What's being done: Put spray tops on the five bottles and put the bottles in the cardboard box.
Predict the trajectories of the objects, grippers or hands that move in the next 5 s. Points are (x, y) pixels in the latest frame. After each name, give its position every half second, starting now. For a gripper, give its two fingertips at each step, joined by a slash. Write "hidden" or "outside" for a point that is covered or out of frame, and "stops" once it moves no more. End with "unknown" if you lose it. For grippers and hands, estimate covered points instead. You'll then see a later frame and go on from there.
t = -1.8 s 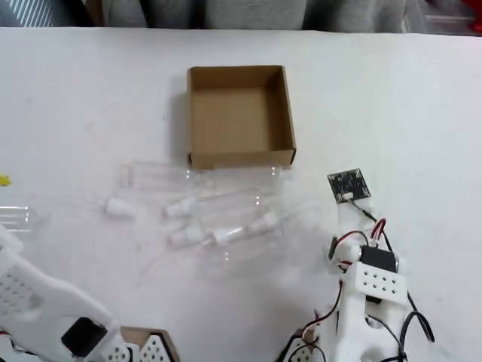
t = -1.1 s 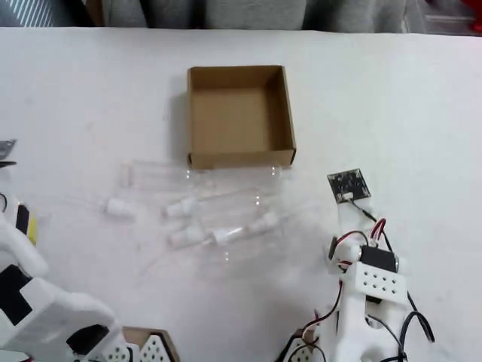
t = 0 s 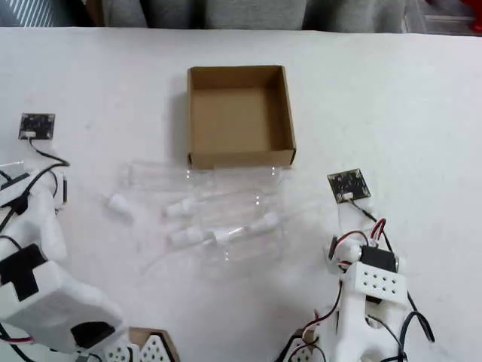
clear plastic bottle: (14, 176) hidden (8, 198) (11, 219) (12, 220) (13, 216) (15, 213) (18, 212) (17, 212) (14, 213) (11, 214)
left gripper: (60, 205)/(23, 202) (46, 184)/(10, 178) (25, 189)/(2, 176) (7, 222)/(0, 200) (11, 228)/(2, 203) (21, 225)/(3, 200) (37, 222)/(11, 196) (52, 211)/(19, 190) (52, 214)/(18, 191) (44, 216)/(12, 194) (35, 218)/(7, 197)

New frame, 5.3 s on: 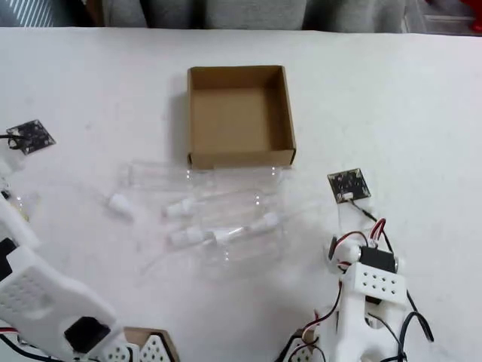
clear plastic bottle: (9, 214) (13, 217) (16, 218) (24, 219) (34, 219) (42, 219) (43, 219) (44, 219) (46, 219) (62, 220) (80, 219)
left gripper: (29, 219)/(4, 198) (38, 227)/(8, 203) (43, 230)/(11, 205) (54, 222)/(19, 206) (67, 210)/(27, 207) (77, 202)/(34, 207) (75, 203)/(33, 207) (74, 204)/(32, 207) (71, 201)/(30, 206) (79, 188)/(40, 200) (92, 186)/(56, 199)
right gripper: (331, 246)/(343, 247) (331, 247)/(343, 249) (331, 247)/(343, 249) (331, 247)/(343, 249) (331, 247)/(343, 249) (331, 247)/(343, 249) (331, 247)/(343, 249) (331, 247)/(343, 249) (331, 247)/(343, 249) (331, 246)/(343, 247) (311, 232)/(323, 231)

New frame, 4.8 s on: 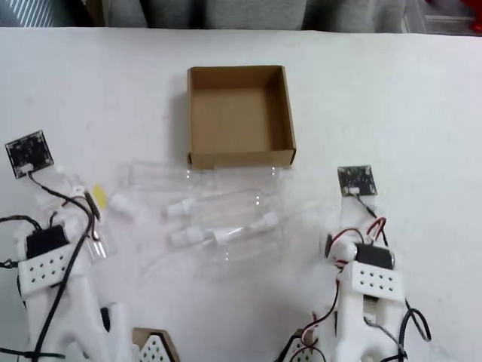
clear plastic bottle: (84, 221) (75, 216) (68, 213) (64, 210) stops
left gripper: (99, 185)/(62, 198) (81, 188)/(47, 201) (72, 183)/(40, 198) (66, 178)/(36, 195) stops
right gripper: (331, 243)/(343, 244) (282, 216)/(294, 212) (240, 241)/(244, 229) (206, 252)/(205, 234) (192, 249)/(191, 226) (189, 255)/(185, 229) (187, 258)/(183, 230) (186, 254)/(181, 226) (186, 251)/(181, 224) stops

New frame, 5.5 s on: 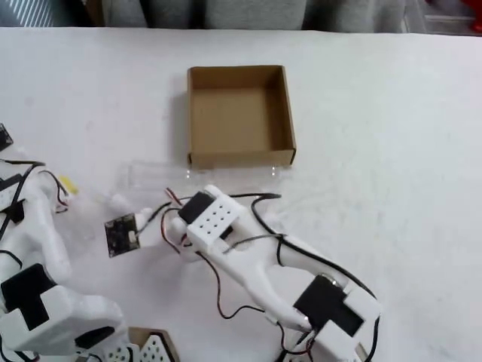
clear plastic bottle: (63, 209) (63, 209) (63, 209) (63, 209) (60, 200) (81, 174) (148, 144) (197, 163) (205, 191) (196, 194) (194, 192)
white spray top: hidden hidden hidden hidden hidden (318, 85) (394, 33) (347, 18) (232, 34) (185, 42) (178, 47)
clear plastic bottle: hidden hidden hidden hidden (258, 294) (268, 317) stops
left gripper: (65, 176)/(35, 194) (65, 176)/(35, 194) (65, 176)/(35, 194) (65, 176)/(35, 194) (64, 166)/(33, 181) (95, 138)/(58, 148) (171, 111)/(131, 110) (228, 138)/(188, 128) (239, 173)/(202, 155) (229, 175)/(191, 155) (226, 173)/(187, 154)
right gripper: (183, 246)/(178, 224) (185, 244)/(181, 226) (187, 243)/(183, 227) (187, 238)/(184, 224) (234, 159)/(253, 152) (298, 87)/(338, 87) (364, 25)/(419, 25) (313, 9)/(376, 4) (204, 34)/(252, 24) (164, 48)/(199, 36) (159, 53)/(191, 41)

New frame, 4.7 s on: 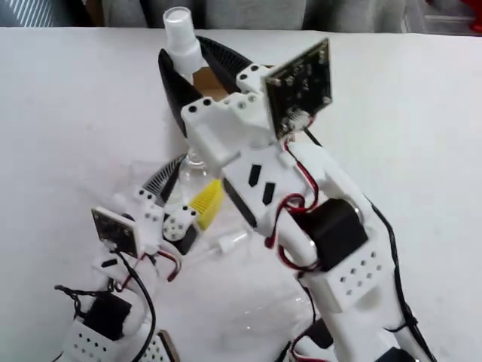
white spray top: (183, 43) (177, 55) (181, 85) (190, 109) (200, 122) (199, 126) (198, 130) (204, 142) (201, 145) stops
right gripper: (162, 49)/(197, 36) (159, 61)/(190, 49) (166, 91)/(193, 80) (175, 114)/(202, 105) (183, 127)/(212, 121) (182, 132)/(211, 126) (181, 137)/(209, 131) (187, 145)/(215, 138) (184, 148)/(212, 140) (185, 140)/(230, 122) (191, 137)/(251, 110)

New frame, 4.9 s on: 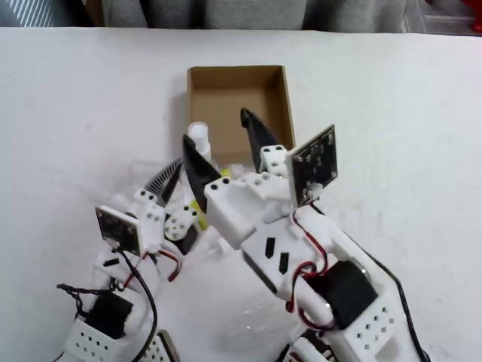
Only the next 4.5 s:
clear plastic bottle: (197, 192) (188, 169) (176, 138) (163, 107) (181, 84) (191, 76) (201, 75) (203, 77) stops
white spray top: (200, 144) (185, 116) (165, 78) (145, 40) (173, 23) (187, 24) (198, 30) (200, 33) stops
left gripper: (227, 169)/(185, 157) (218, 139)/(174, 130) (204, 99)/(156, 94) (190, 59)/(138, 58) (207, 42)/(165, 41) (214, 41)/(179, 39) (222, 46)/(189, 44) (224, 48)/(192, 47) stops
right gripper: (185, 135)/(243, 109) (233, 153)/(281, 134) (291, 176)/(321, 167) (349, 198)/(362, 200) (352, 201)/(364, 204) stops

